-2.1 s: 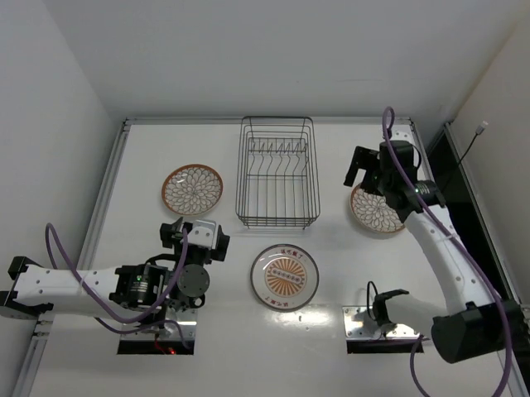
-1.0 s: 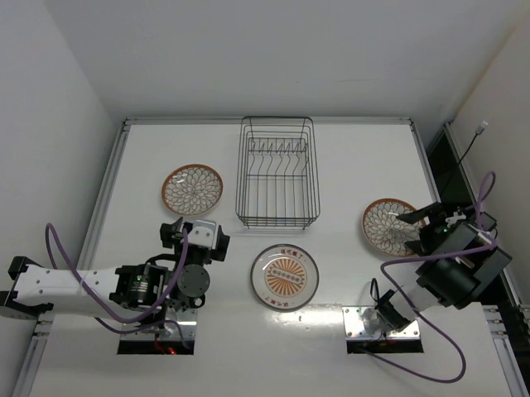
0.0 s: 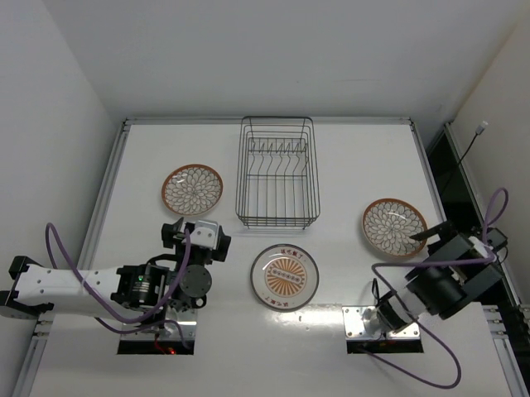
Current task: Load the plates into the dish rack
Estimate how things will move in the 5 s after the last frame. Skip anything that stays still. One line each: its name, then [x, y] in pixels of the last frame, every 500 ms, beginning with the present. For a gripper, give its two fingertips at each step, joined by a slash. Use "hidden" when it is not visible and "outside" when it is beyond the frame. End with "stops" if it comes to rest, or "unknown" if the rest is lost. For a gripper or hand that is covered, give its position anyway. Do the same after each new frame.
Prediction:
brown-rimmed floral plate: [394, 227] [393, 226] [396, 204] [374, 166] [340, 131] [307, 133] [310, 135] [312, 134] [308, 138] [305, 141] [298, 149]
right gripper: [409, 237]/[425, 256] [403, 239]/[410, 253] [407, 226]/[411, 231] [387, 185]/[391, 189] [353, 144]/[357, 148] [306, 138]/[310, 141] [302, 137]/[307, 141] [309, 127]/[313, 131] [307, 128]/[312, 132] [304, 130]/[309, 133] [295, 134]/[302, 138]

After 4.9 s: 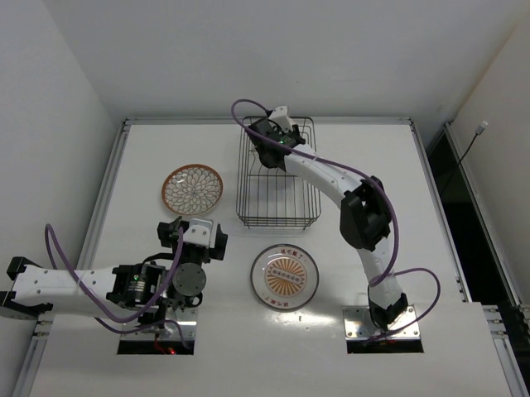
left gripper: [181, 216]/[219, 223] [181, 216]/[219, 223] [181, 216]/[219, 223] [181, 216]/[219, 223] [181, 217]/[219, 224] [181, 216]/[219, 224] [184, 215]/[223, 223] [184, 204]/[225, 212] [194, 200]/[235, 212] [204, 206]/[239, 219] [215, 212]/[244, 231]
right gripper: [296, 135]/[301, 138] [300, 153]/[312, 160] [314, 199]/[327, 207] [328, 244]/[342, 254] [316, 271]/[333, 280] [309, 275]/[324, 283] [308, 272]/[325, 282] [307, 269]/[325, 279] stops

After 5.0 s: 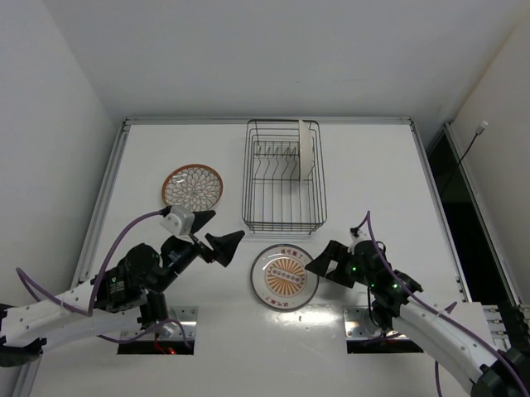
orange sunburst plate: [284, 277] [284, 277] [284, 277] [284, 277] [282, 276] [288, 269] [320, 247] [312, 204] [289, 150] [291, 131] [288, 127]
left gripper: [215, 212]/[244, 232] [210, 209]/[243, 226] [183, 201]/[223, 211] [166, 200]/[210, 209] [153, 201]/[201, 207] [149, 202]/[196, 207] [150, 202]/[196, 207] [152, 202]/[198, 207] [154, 201]/[200, 207] [153, 201]/[200, 207] [145, 202]/[193, 205]
right gripper: [304, 267]/[324, 277] [305, 268]/[325, 277] [306, 266]/[327, 277] [308, 267]/[322, 276] [305, 269]/[313, 274] [313, 263]/[318, 268] [347, 241]/[352, 246] [334, 201]/[339, 206] [300, 153]/[305, 156] [291, 121]/[296, 124] [289, 118]/[292, 121]

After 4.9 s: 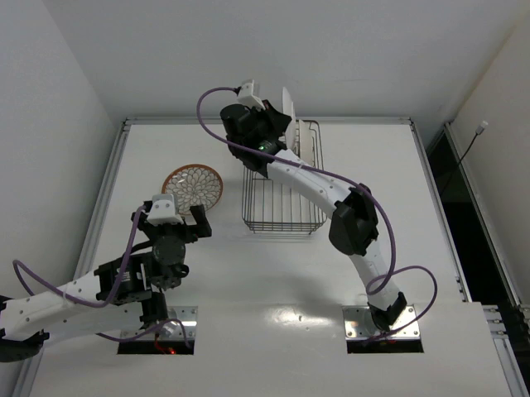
orange sunburst plate: [288, 126] [285, 138] [290, 150] stops
brown-rimmed floral plate: [192, 189] [192, 189] [192, 189] [192, 189] [192, 189] [192, 189] [192, 189] [191, 189] [183, 183] [197, 150] [248, 117]
left gripper: [146, 202]/[193, 205] [142, 203]/[190, 205] [141, 203]/[188, 205] [148, 201]/[194, 204] [160, 157]/[201, 163] [199, 154]/[225, 169] [216, 166]/[232, 183] [218, 176]/[222, 181] [209, 171]/[212, 175] [209, 139]/[213, 143] [247, 106]/[250, 109]
right gripper: [290, 117]/[292, 120] [285, 129]/[287, 132] [282, 130]/[296, 143] [282, 111]/[301, 107] [289, 182]/[310, 179] [303, 204]/[327, 203] [314, 212]/[342, 214] [321, 211]/[350, 214] [331, 218]/[360, 221] [336, 227]/[366, 232] [339, 236]/[368, 241]

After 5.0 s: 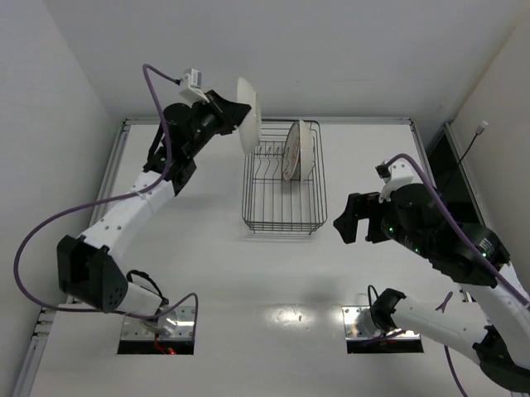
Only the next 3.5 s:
brown-rimmed floral plate: [249, 116] [272, 140] [276, 144] [277, 146] [282, 144] [281, 148] stops
left gripper: [248, 105]/[251, 108] [269, 125]/[272, 128] [273, 129]/[275, 132] [274, 125]/[280, 130] [277, 114]/[291, 124] [273, 118]/[290, 129] [263, 114]/[285, 128] [234, 112]/[258, 125]
right gripper: [340, 236]/[369, 241] [351, 244]/[380, 251] [356, 249]/[385, 256] [356, 250]/[385, 256] [354, 250]/[383, 256] [354, 250]/[383, 256] [356, 249]/[385, 256] [357, 244]/[383, 251]

